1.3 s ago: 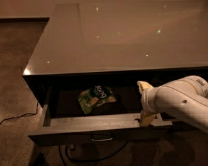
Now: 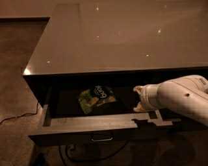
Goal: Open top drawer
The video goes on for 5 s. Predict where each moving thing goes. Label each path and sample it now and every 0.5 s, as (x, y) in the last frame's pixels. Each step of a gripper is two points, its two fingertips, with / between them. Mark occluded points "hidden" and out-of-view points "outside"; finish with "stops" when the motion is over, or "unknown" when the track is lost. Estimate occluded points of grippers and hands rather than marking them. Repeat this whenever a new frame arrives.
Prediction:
gray drawer with metal handle: (100, 111) (100, 111) (100, 111) (100, 111) (100, 111) (100, 111) (100, 114) (101, 118) (101, 121) (101, 124) (102, 127)
green chip bag: (96, 99) (96, 99) (96, 99) (96, 99) (96, 99) (96, 99) (96, 101) (96, 105) (96, 108) (96, 112) (97, 115)
robot gripper: (134, 89)/(134, 110) (132, 95)/(132, 101) (128, 99)/(128, 102) (127, 103)/(127, 106) (127, 107)/(127, 110) (131, 112)/(131, 115) (133, 118)/(133, 121) (134, 123)/(134, 126) (135, 128)/(135, 131) (137, 134)/(137, 137) (139, 139)/(140, 142)

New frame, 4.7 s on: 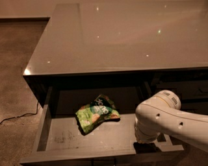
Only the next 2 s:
gray drawer with metal handle: (101, 125) (102, 129) (102, 130) stops
green chip bag: (96, 113) (97, 117) (97, 118) stops
robot gripper: (137, 136)/(138, 138) (141, 141)/(141, 144) (142, 143)/(143, 146) (143, 145)/(143, 148) (143, 147)/(144, 149)

